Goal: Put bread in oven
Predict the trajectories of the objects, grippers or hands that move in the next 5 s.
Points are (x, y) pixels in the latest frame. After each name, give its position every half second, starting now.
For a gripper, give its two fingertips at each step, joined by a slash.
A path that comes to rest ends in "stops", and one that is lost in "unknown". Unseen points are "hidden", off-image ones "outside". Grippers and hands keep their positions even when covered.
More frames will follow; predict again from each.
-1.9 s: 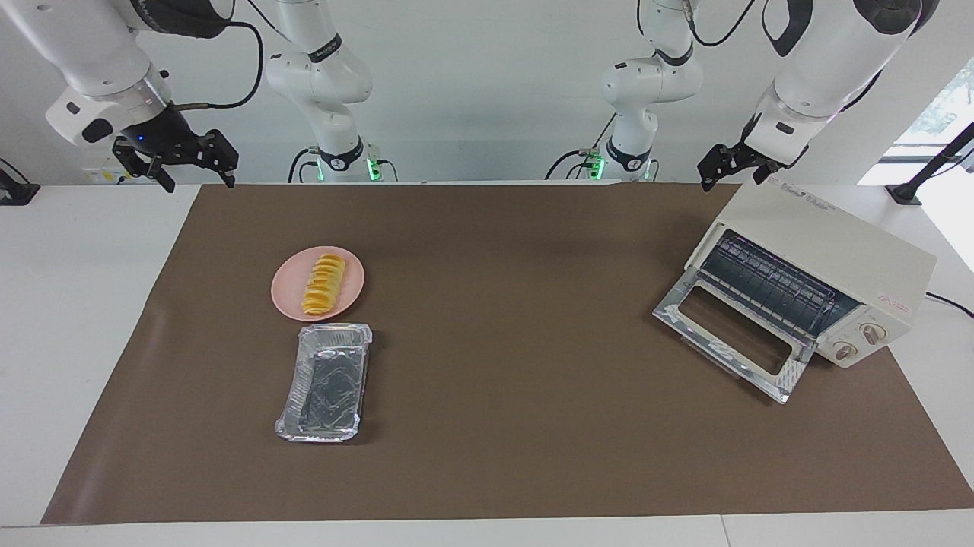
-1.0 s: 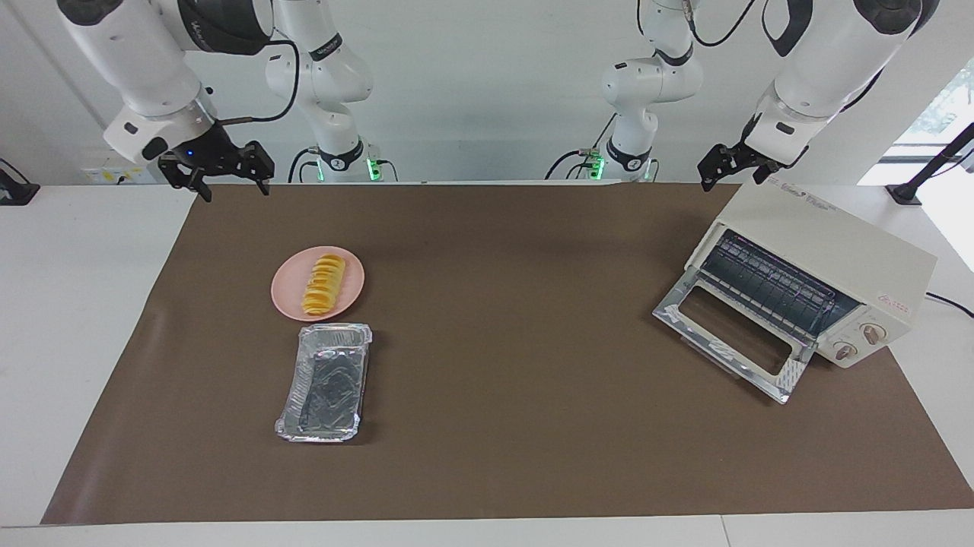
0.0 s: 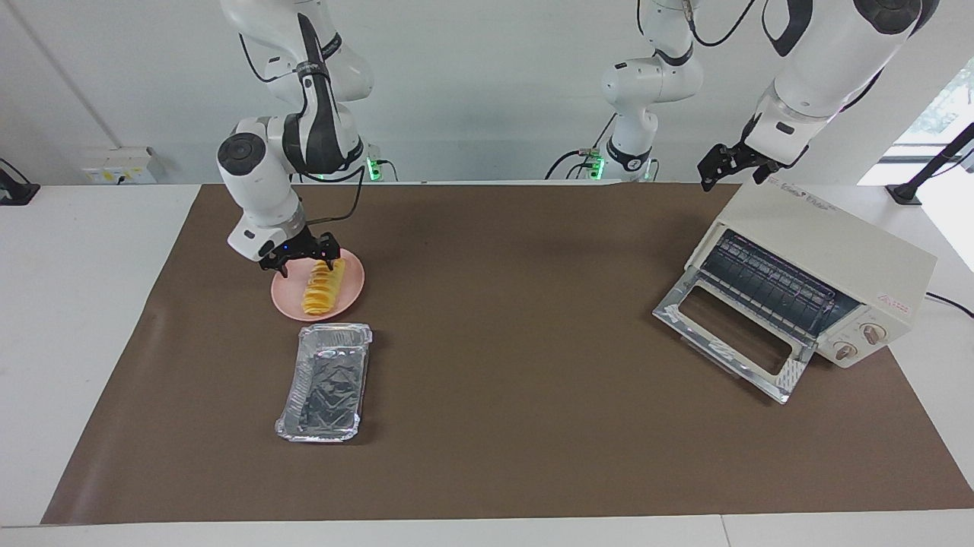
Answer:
yellow bread loaf: (324, 284) (324, 284) (324, 284) (324, 284) (321, 283) (305, 295) (303, 328) (320, 370) (332, 390) stops
robot's right gripper: (287, 275)/(329, 268) (302, 289)/(343, 283) (306, 288)/(346, 282) (317, 289)/(326, 288) (317, 284)/(321, 284) (295, 285)/(299, 284) (294, 324)/(299, 323) (323, 385)/(328, 384) (326, 397)/(331, 396) (322, 394)/(335, 392) (280, 383)/(330, 375)

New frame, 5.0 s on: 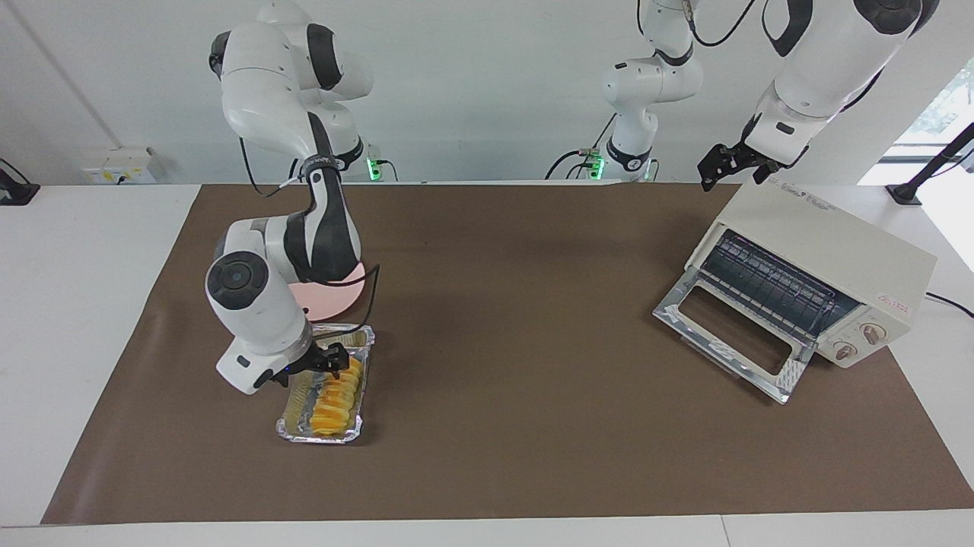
yellow bread loaf: (336, 395) (336, 395) (335, 394) (338, 386) (375, 354) (463, 314) (520, 319) (531, 330) stops
aluminium foil tray: (327, 384) (327, 384) (325, 383) (331, 376) (372, 343) (463, 303) (523, 309) (533, 321) stops
robot's left gripper: (709, 187)/(756, 179) (709, 187)/(756, 179) (709, 187)/(756, 179) (709, 187)/(756, 179) (709, 187)/(756, 179) (709, 187)/(756, 179) (709, 187)/(756, 179) (708, 187)/(756, 180) (681, 196)/(732, 193) (612, 227)/(661, 231) (493, 288)/(537, 290)
robot's right gripper: (287, 383)/(334, 376) (263, 389)/(311, 380) (281, 385)/(306, 381) (294, 383)/(295, 383) (325, 335)/(325, 335) (430, 294)/(431, 294) (493, 307)/(493, 307) (500, 315)/(501, 315) (486, 313)/(513, 312) (412, 307)/(457, 309) (291, 313)/(339, 312)

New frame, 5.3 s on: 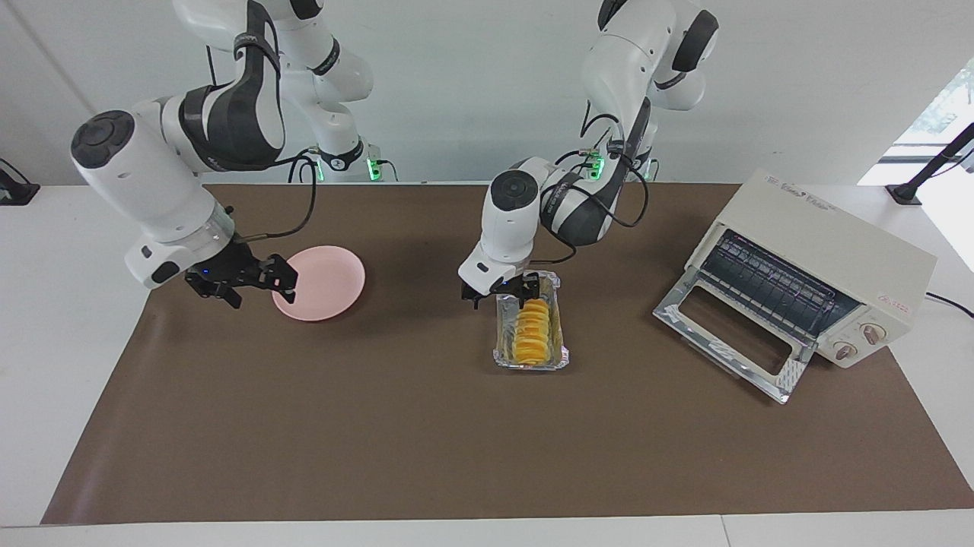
yellow bread loaf: (531, 331) (531, 331) (532, 329) (565, 327) (672, 325) (770, 321) (780, 303) (776, 290) stops
aluminium foil tray: (530, 321) (530, 321) (532, 319) (566, 318) (671, 318) (766, 314) (776, 297) (771, 284) stops
robot's left gripper: (478, 306)/(519, 306) (487, 317)/(510, 316) (494, 318)/(502, 318) (508, 312)/(508, 312) (644, 331)/(645, 330) (750, 329)/(750, 329) (748, 311)/(748, 311) (746, 298)/(747, 298) (744, 298)/(747, 294) (754, 311)/(779, 282) (761, 220)/(800, 198)
robot's right gripper: (240, 304)/(291, 300) (199, 236)/(254, 231) (191, 189)/(247, 185) (178, 199)/(234, 196) stops

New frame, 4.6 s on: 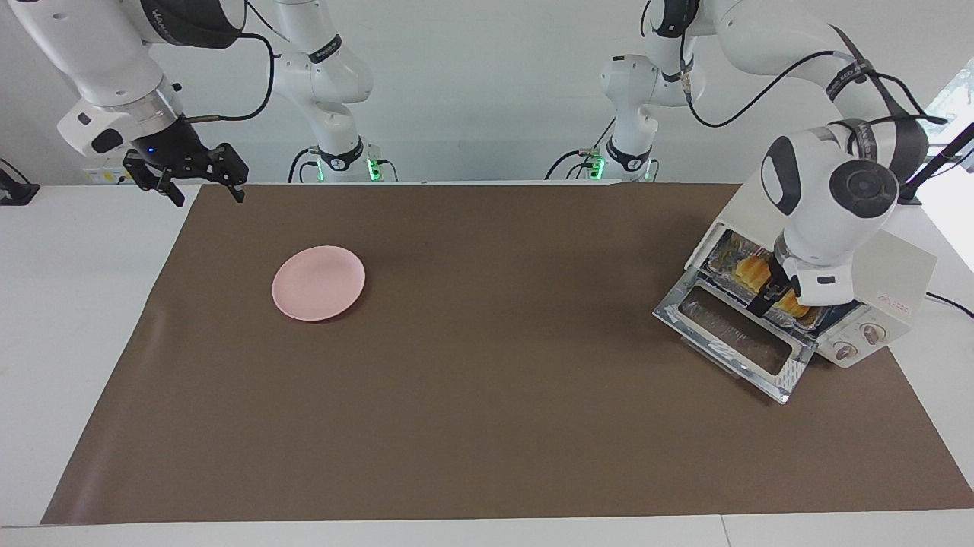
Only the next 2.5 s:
robot's left gripper: (759, 308)/(787, 275) (759, 200)/(800, 181) (739, 194)/(781, 178) (734, 192)/(780, 185) (722, 195)/(770, 191) (722, 199)/(772, 196)

